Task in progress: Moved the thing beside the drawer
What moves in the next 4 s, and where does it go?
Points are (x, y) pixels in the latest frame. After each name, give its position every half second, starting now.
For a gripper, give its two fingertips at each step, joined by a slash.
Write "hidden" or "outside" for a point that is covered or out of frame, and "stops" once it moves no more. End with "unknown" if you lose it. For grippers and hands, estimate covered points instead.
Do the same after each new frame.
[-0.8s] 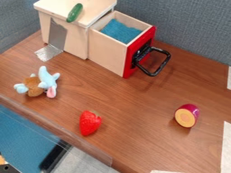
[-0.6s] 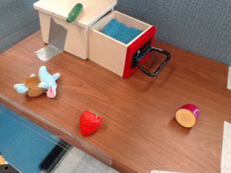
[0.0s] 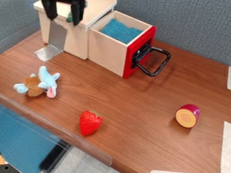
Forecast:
blue and brown plush toy: (38, 84) (38, 84) (37, 84) (36, 84) (36, 83) (33, 62) (31, 53) (28, 55) (25, 55)
black robot gripper: (52, 19)/(76, 25) (36, 50)/(57, 61) (23, 65)/(44, 76) (28, 71)/(41, 77) (34, 72)/(39, 74) (30, 52)/(35, 53) (27, 42)/(32, 43) (22, 43)/(33, 44) (16, 42)/(34, 43)

